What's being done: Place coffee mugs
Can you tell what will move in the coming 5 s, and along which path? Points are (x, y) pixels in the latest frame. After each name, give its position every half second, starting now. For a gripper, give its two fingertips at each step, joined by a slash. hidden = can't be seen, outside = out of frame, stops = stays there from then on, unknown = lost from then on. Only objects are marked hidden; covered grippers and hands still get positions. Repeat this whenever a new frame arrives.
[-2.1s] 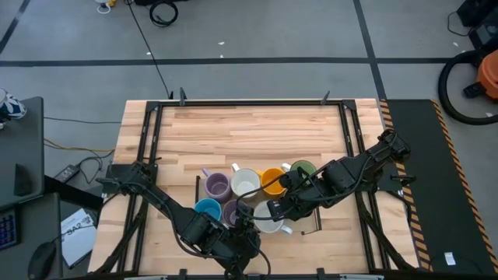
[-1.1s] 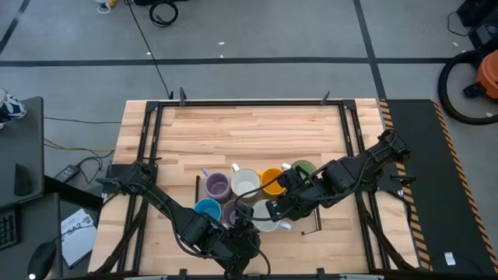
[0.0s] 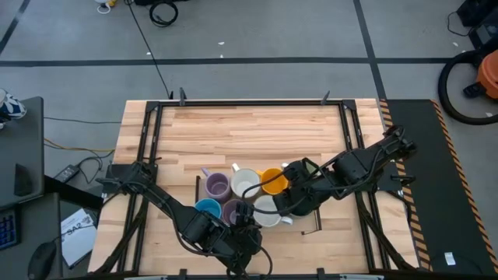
robot's left gripper: (261, 226)/(259, 236) (262, 226)/(260, 237) (254, 217)/(252, 230) (239, 200)/(237, 213) (230, 194)/(229, 208) (231, 194)/(229, 208) (231, 194)/(229, 208) (231, 194)/(230, 208) (223, 181)/(222, 195) (184, 146)/(186, 158) (182, 157)/(182, 167)
robot's right gripper: (279, 202)/(283, 201) (287, 191)/(290, 188) (302, 163)/(303, 160) (313, 150)/(313, 146) (318, 157)/(318, 153) (319, 173)/(318, 168) (320, 172)/(318, 167) (325, 161)/(325, 157) (318, 169)/(317, 165) stops

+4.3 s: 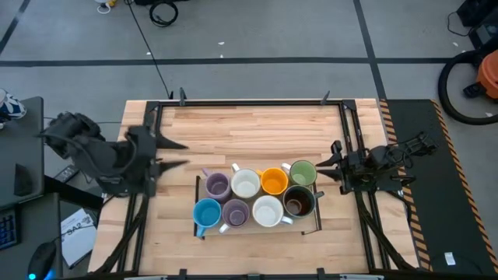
robot's left gripper: (194, 154)/(194, 167) (182, 152)/(183, 163) (176, 159)/(173, 169) (168, 153)/(166, 163) (174, 157)/(173, 167) (184, 159)/(184, 168) (190, 154)/(190, 163) (192, 152)/(193, 160) stops

